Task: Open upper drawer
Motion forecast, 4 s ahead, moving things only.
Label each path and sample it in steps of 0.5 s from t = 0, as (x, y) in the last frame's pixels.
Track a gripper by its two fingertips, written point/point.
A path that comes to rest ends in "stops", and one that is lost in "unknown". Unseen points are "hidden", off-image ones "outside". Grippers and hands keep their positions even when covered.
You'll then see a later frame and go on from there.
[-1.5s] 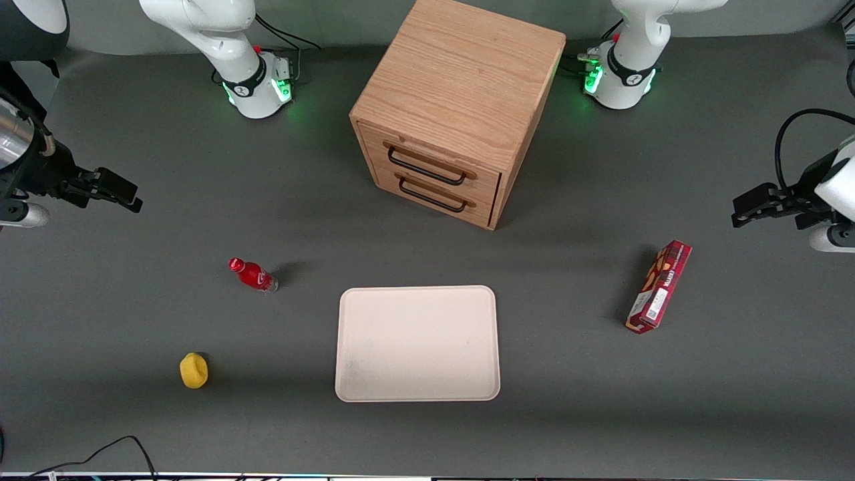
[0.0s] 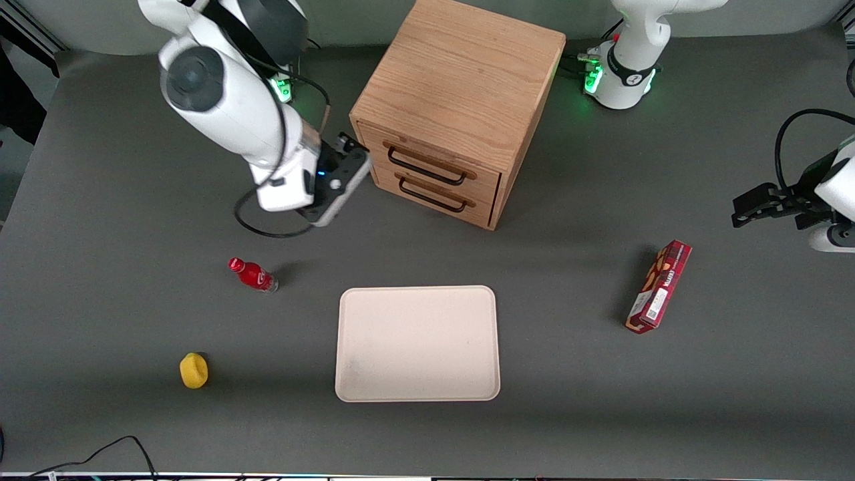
wooden upper drawer with black handle: (452, 111) (452, 111) (452, 111) (452, 111) (438, 139) (425, 167) (412, 195) (405, 208) (403, 211)
left gripper: (367, 155)/(347, 138) (390, 159)/(371, 144) (413, 163)/(395, 151) (436, 167)/(419, 158) (417, 195)/(402, 185) (398, 222)/(385, 213) (379, 250)/(367, 240) (367, 261)/(354, 249) (303, 308)/(329, 271)

